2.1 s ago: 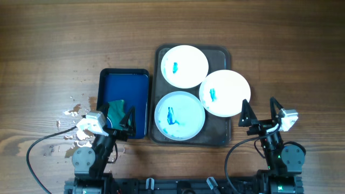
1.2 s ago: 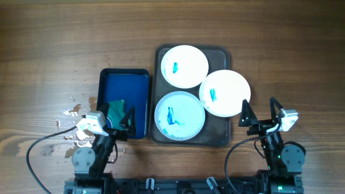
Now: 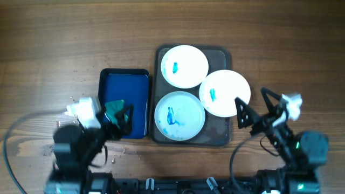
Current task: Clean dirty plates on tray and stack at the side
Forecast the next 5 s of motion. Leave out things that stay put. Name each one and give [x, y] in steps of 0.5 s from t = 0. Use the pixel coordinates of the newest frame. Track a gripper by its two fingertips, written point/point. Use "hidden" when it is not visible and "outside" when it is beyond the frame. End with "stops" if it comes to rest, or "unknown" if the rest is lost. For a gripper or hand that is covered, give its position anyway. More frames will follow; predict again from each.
green sponge: [117, 116] [117, 116] [117, 116] [117, 116] [117, 116] [118, 117] [119, 120] [123, 122] [125, 109] [134, 107] [148, 106]
robot's left gripper: [106, 105]/[131, 105] [107, 93]/[132, 85] [107, 93]/[133, 85] [105, 98]/[131, 89] [104, 98]/[131, 89] [102, 117]/[120, 105] [116, 118]/[122, 115] [124, 118]/[124, 118] [124, 101]/[124, 101] [126, 101]/[126, 101] [127, 96]/[127, 96]
robot's right gripper: [238, 98]/[262, 89] [219, 79]/[236, 81] [197, 124]/[205, 123] [197, 121]/[201, 120] [201, 119]/[205, 119] [198, 111]/[199, 111] stops

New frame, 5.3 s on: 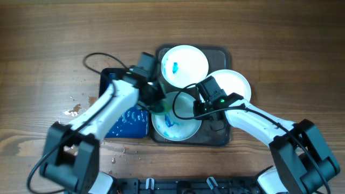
light blue plate: [176, 116] [179, 117] [180, 116] [180, 113] [180, 111] [180, 110] [180, 110] [180, 110] [180, 110] [177, 90] [140, 76]
green sponge: [158, 105] [172, 118] [189, 117] [182, 115] [173, 113] [178, 119] [170, 122] [135, 108] [122, 116] [119, 111] [119, 111]
robot's left gripper: [158, 101]/[159, 101] [172, 114]/[172, 114] [189, 111]/[190, 111] [183, 122]/[183, 122] [163, 116]/[163, 116] [188, 110]/[188, 110] [164, 120]/[164, 120] [131, 102]/[131, 102] [113, 114]/[121, 109] [83, 106]/[104, 85] [70, 109]/[92, 86]
robot's right gripper: [198, 111]/[201, 111] [200, 111]/[202, 111] [202, 110]/[203, 110] [202, 111]/[202, 111] [201, 111]/[201, 111] [203, 110]/[203, 110] [203, 110]/[203, 110] [203, 110]/[203, 111] [203, 111]/[203, 111] [202, 84]/[203, 84] [156, 73]/[157, 73]

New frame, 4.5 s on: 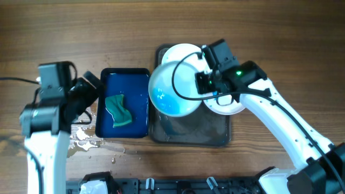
light blue plate: [177, 89] [140, 76] [136, 78] [135, 78] [135, 77] [177, 80] [230, 84] [272, 87] stops
white plate: [227, 91] [227, 91] [227, 91] [227, 91] [227, 91] [227, 91] [227, 91] [227, 91] [226, 92] [210, 103] [188, 115]
robot's left gripper: [79, 104]/[100, 83] [70, 109]/[92, 87] [70, 109]/[92, 87] [70, 109]/[92, 87] [70, 109]/[92, 87] [70, 109]/[92, 87] [71, 109]/[92, 87] [71, 109]/[92, 87] [71, 109]/[92, 87] [71, 109]/[92, 87] [82, 109]/[101, 90]
robot's right gripper: [201, 80]/[201, 80] [155, 73]/[155, 73] [153, 71]/[153, 71] [149, 70]/[150, 70] [149, 69]/[149, 69] [191, 46]/[191, 46] [310, 101]/[310, 101] [277, 90]/[285, 96] [244, 90]/[253, 93] [240, 96]/[240, 96] [209, 113]/[215, 113]

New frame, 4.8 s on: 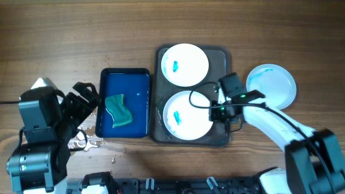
white plate: [188, 115] [188, 115] [188, 115] [185, 115] [182, 113] [182, 110] [182, 110] [182, 109] [181, 109] [181, 108] [179, 88]
green sponge: [119, 111] [119, 111] [120, 114] [119, 114] [140, 104] [166, 103] [170, 113] [165, 112] [161, 112] [140, 114] [118, 116]
robot's left gripper: [71, 108]/[92, 86] [103, 118]/[117, 107] [122, 116]/[122, 115] [116, 111]/[116, 111] [132, 105]/[132, 105] [179, 110]/[179, 110] [164, 114]/[164, 114] [196, 113]/[196, 113] [165, 119]/[165, 119] [129, 108]/[129, 108] [112, 119]/[125, 110]
robot's right gripper: [211, 116]/[212, 116] [211, 96]/[219, 95] [212, 103]/[221, 103] [205, 111]/[210, 110] [204, 109]/[204, 109] [204, 109]/[205, 109] [204, 109]/[205, 109] [206, 110]/[206, 110] [204, 110]/[204, 110] [204, 111]/[204, 111] [210, 96]/[210, 96]

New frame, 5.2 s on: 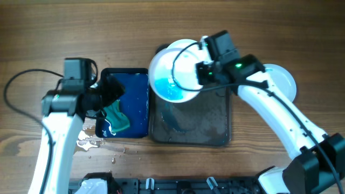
white plate: [177, 75] [131, 86] [130, 82] [127, 79] [127, 78] [164, 71] [238, 57] [274, 85] [271, 86] stops
white plate: [186, 61] [186, 61] [186, 61] [186, 61] [186, 61] [186, 61] [186, 61] [186, 61] [186, 61] [186, 65] [187, 82]
robot's right gripper: [201, 70]/[201, 70] [152, 74]/[152, 74] [151, 67]/[151, 67] [144, 68]/[145, 68] [144, 68]/[144, 68] [175, 61]/[175, 60] [277, 71]/[277, 72] [294, 99]/[296, 102] [218, 63]/[231, 62] [203, 60]/[217, 58] [214, 74]/[214, 74]

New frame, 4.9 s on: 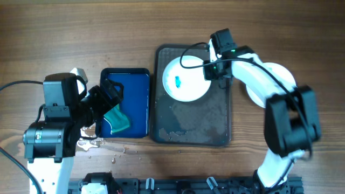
white plate: [187, 79] [187, 101] [189, 102] [189, 102] [189, 102] [189, 102] [190, 102] [190, 103] [191, 104] [188, 103] [146, 81]
green sponge: [116, 116] [117, 117] [119, 119] [132, 106] [157, 97] [185, 103] [192, 105] [174, 108] [145, 111] [117, 114] [116, 112]
robot's left gripper: [99, 103]/[121, 86] [111, 111]/[135, 98] [116, 117]/[117, 116] [125, 99]/[125, 99] [168, 86]/[169, 86] [172, 102]/[172, 102] [191, 97]/[191, 97] [176, 106]/[176, 106] [143, 98]/[143, 98] [108, 113]/[123, 104] [94, 94]/[119, 79]
robot's right gripper: [210, 74]/[211, 74] [212, 102]/[212, 102] [213, 103]/[213, 103] [213, 103]/[213, 103] [213, 103]/[213, 103] [212, 104]/[212, 104] [213, 104]/[213, 104] [212, 105]/[213, 105] [212, 105]/[212, 105] [215, 100]/[215, 100] [168, 66]/[168, 66]

